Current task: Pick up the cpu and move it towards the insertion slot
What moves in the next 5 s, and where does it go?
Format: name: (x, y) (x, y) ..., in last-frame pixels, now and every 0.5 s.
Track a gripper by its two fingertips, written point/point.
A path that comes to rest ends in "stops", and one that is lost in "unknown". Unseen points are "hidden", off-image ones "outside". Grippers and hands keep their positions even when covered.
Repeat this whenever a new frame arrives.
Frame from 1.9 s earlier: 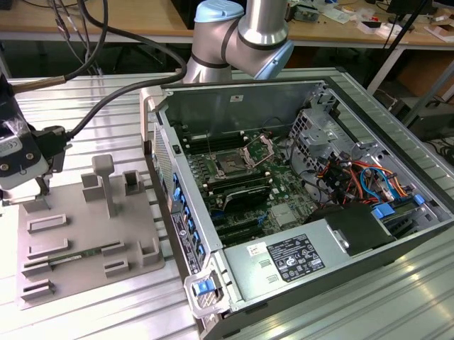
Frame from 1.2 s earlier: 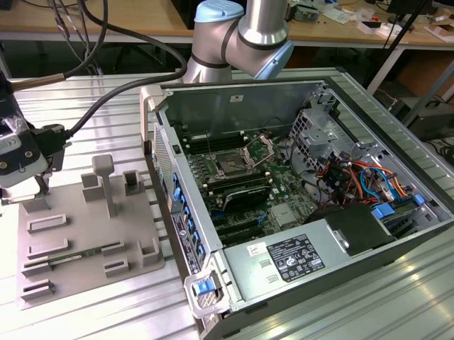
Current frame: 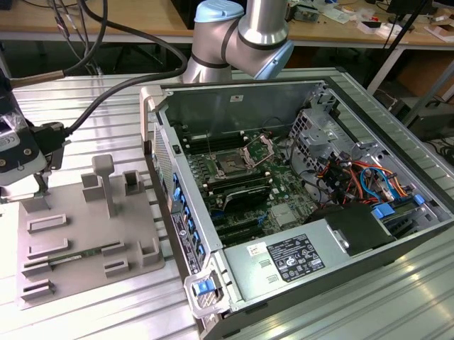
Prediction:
silver square CPU: (20, 186) (19, 186) (19, 185) (18, 184) (17, 182) (15, 181) (14, 179) (13, 176) (12, 174) (11, 171) (10, 169)
gripper: (41, 184)/(0, 191) (40, 184)/outside (40, 183)/outside (39, 182)/outside (39, 180)/outside (38, 179)/outside (37, 177)/outside (36, 176)/outside (34, 172)/outside (33, 170)/outside (33, 168)/outside

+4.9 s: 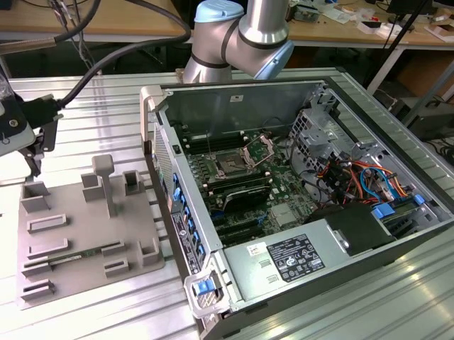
silver square CPU: (10, 169) (9, 168) (8, 167) (8, 166) (7, 164) (6, 161) (5, 159) (4, 157) (3, 155) (2, 153) (1, 151)
gripper: (33, 169)/outside (32, 168)/outside (32, 167)/outside (31, 165)/outside (30, 164)/outside (29, 162)/outside (28, 160)/outside (27, 157)/outside (26, 155)/outside (25, 154)/outside (24, 151)/outside

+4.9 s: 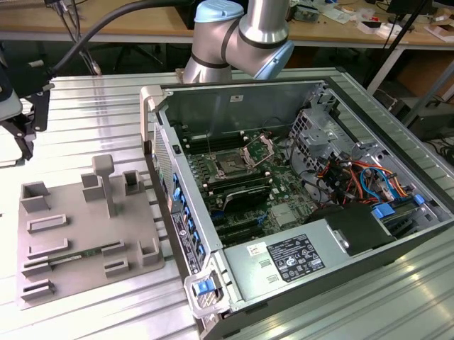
silver square CPU: (1, 152) (1, 149) (1, 147) (0, 144) (0, 142) (0, 140) (0, 139) (0, 138) (2, 137) (10, 137) (16, 136)
gripper: (24, 152)/outside (23, 150)/outside (22, 147)/outside (21, 145)/outside (20, 142)/outside (18, 139)/outside (18, 138)/outside (23, 138)/outside (27, 137)/outside (35, 137)/outside (42, 136)/outside

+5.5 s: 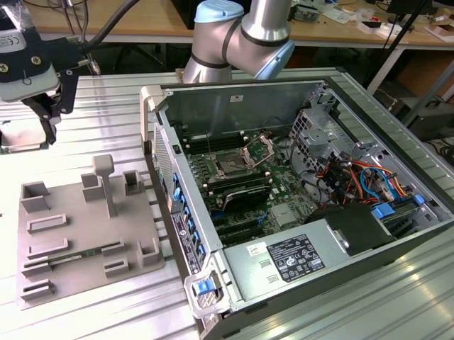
silver square CPU: (23, 136) (29, 135) (33, 135) (35, 135) (38, 134) (41, 134) (45, 134) (49, 133) (52, 133) (57, 133) (61, 133)
gripper: (47, 136)/(0, 141) (52, 135)/(6, 141) (56, 135)/(10, 140) (59, 135)/(13, 140) (61, 134)/(16, 140) (65, 134)/(20, 139) (68, 134)/(23, 139) (71, 133)/(26, 139) (75, 133)/(31, 138) (78, 133)/(34, 138) (82, 133)/(38, 138)

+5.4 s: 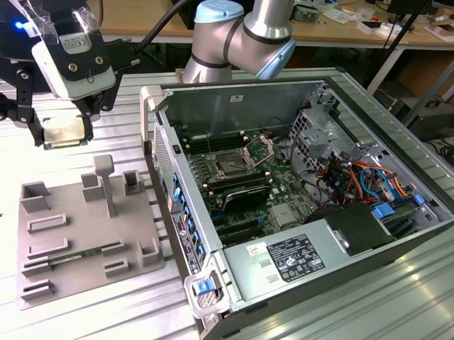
silver square CPU: (64, 132) (67, 132) (70, 132) (73, 132) (75, 131) (77, 131) (79, 131) (81, 131) (85, 130) (88, 130) (91, 130)
gripper: (85, 132)/(42, 137) (88, 132)/(46, 137) (91, 132)/(48, 137) (93, 132)/(51, 137) (96, 131)/(54, 136) (98, 131)/(56, 136) (100, 131)/(58, 136) (102, 131)/(61, 136) (104, 131)/(63, 136) (107, 131)/(66, 135) (110, 130)/(70, 135)

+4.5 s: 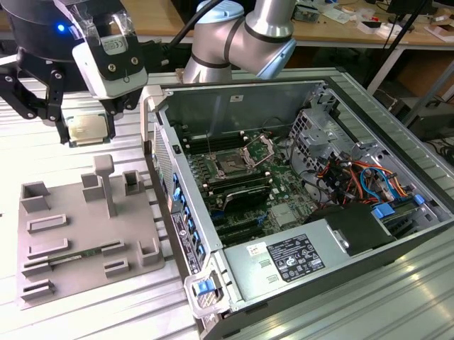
silver square CPU: (88, 130) (91, 130) (93, 130) (97, 129) (101, 129) (104, 129) (108, 128) (112, 128) (115, 128) (119, 127) (122, 127)
gripper: (107, 131)/(66, 135) (110, 130)/(70, 135) (113, 130)/(73, 135) (116, 130)/(77, 135) (120, 130)/(80, 134) (123, 129)/(84, 134) (127, 129)/(89, 134) (131, 129)/(93, 133) (134, 128)/(96, 133) (137, 128)/(100, 133) (143, 128)/(106, 132)

